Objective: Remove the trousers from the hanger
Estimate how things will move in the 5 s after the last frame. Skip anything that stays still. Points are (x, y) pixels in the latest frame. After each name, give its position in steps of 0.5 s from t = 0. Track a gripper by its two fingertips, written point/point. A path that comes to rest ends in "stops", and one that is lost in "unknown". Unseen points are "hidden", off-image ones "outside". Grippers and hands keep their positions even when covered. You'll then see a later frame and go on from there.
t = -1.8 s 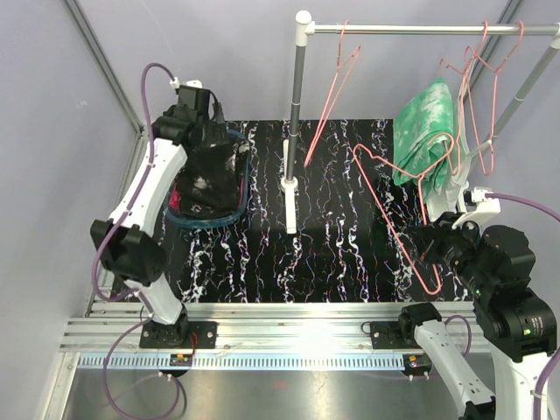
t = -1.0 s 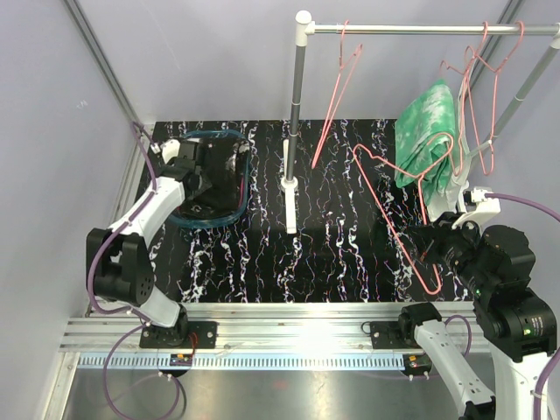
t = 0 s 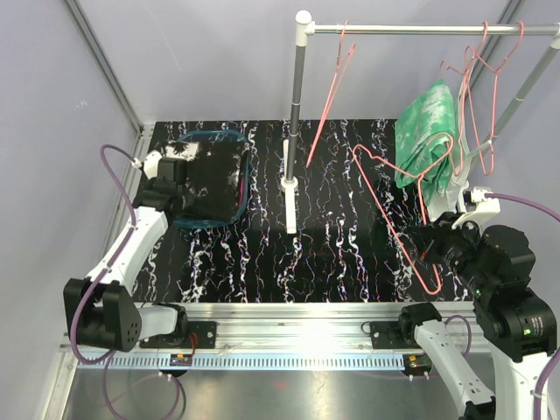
pink wire hanger: (406, 203) (405, 202) (410, 180) (410, 143) (414, 89) (372, 84) (367, 94) (370, 94) (368, 94) (369, 94) (365, 93)
robot's left gripper: (181, 200)/(184, 198) (167, 185)/(194, 168) (197, 187)/(219, 173) (190, 175)/(212, 159) (157, 174)/(186, 159) (146, 207)/(178, 195) (150, 214)/(182, 203) (150, 214)/(182, 203) (154, 213)/(186, 204) stops
robot's right gripper: (410, 227)/(411, 227) (410, 226)/(410, 226) (418, 206)/(418, 206) (415, 174)/(416, 174) (421, 116)/(422, 116) (383, 104)/(384, 104) (373, 113)/(374, 113) (375, 133)/(409, 132) (441, 113)/(477, 121) (442, 129)/(454, 133) (444, 121)/(444, 121)

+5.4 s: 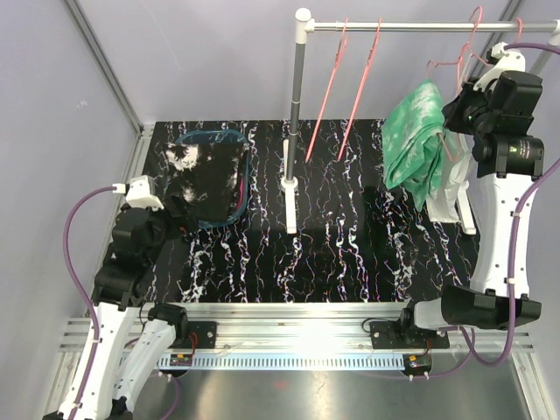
green tie-dye trousers: (414, 142) (417, 125) (416, 125) (408, 154) (397, 185) (395, 191) (391, 188) (384, 187) (371, 152) (255, 98) (172, 139)
pink wire hanger: (453, 87) (456, 81) (460, 90) (457, 124) (446, 163) (442, 177) (435, 179) (423, 184) (416, 197) (435, 201) (452, 197)
robot's left gripper: (165, 213)/(197, 206) (175, 209)/(206, 206) (208, 154)/(240, 160) (326, 157)/(359, 190) (392, 197)/(416, 237) (400, 204)/(412, 222) (395, 200)/(396, 201) (398, 190)/(399, 191) (382, 131)/(384, 133) (228, 39)/(230, 39) (142, 104)/(144, 104)
robot's right gripper: (447, 109)/(447, 109) (451, 97)/(451, 97) (459, 107)/(459, 107) (453, 160)/(453, 160) (437, 197)/(437, 197) (432, 201)/(432, 201) (423, 201)/(423, 201) (414, 210)/(414, 210) (417, 221)/(417, 221) (426, 224)/(426, 224) (449, 215)/(449, 215)

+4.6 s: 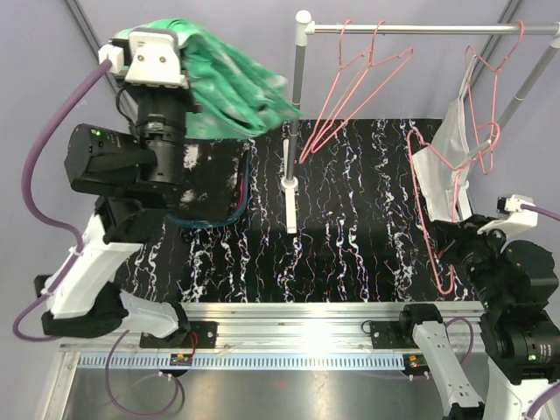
green tie-dye trousers: (213, 82) (156, 160) (139, 176) (159, 176) (186, 171) (197, 172) (203, 174) stops
pink wire hanger: (443, 201) (455, 196) (453, 196) (453, 197) (452, 199) (450, 201) (450, 201) (453, 200) (452, 198) (451, 178) (432, 125)
robot's left gripper: (173, 40)/(176, 40) (147, 125)/(148, 125) (113, 145)/(115, 145) (167, 138)/(168, 139) (207, 138)/(208, 138) (227, 147)/(228, 147) (224, 147)/(230, 146) (201, 123)/(227, 112) (196, 170)/(215, 152) (195, 176)/(209, 154) (152, 166)/(175, 143)
robot's right gripper: (437, 221)/(437, 221) (447, 214)/(447, 214) (446, 215)/(446, 215) (446, 217)/(446, 217) (444, 219)/(444, 219) (443, 221)/(443, 221) (443, 221)/(443, 221) (451, 219)/(451, 219) (447, 218)/(447, 218) (442, 206)/(442, 206) (431, 147)/(431, 147)

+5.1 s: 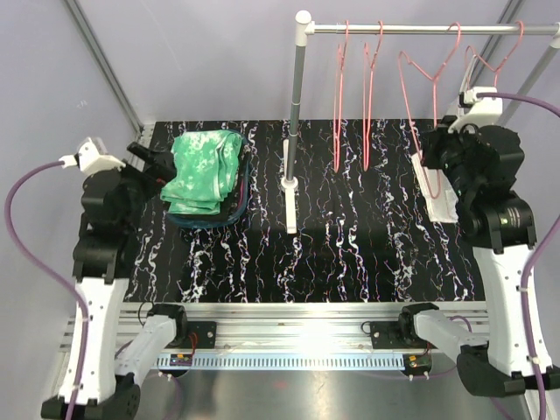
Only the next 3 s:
pink wire hanger: (427, 112) (408, 94) (400, 97) (394, 96) stops
robot's left gripper: (145, 173)/(171, 153) (123, 214)/(160, 201) (113, 219)/(152, 206) (112, 220)/(152, 210) (123, 232)/(162, 225) (126, 234)/(164, 227) (131, 230)/(168, 224)
robot's right gripper: (425, 135)/(425, 135) (400, 110)/(400, 110) (396, 118)/(402, 118) (410, 131)/(450, 133) (429, 208)/(470, 211) (427, 225)/(467, 230) (427, 216)/(467, 221)

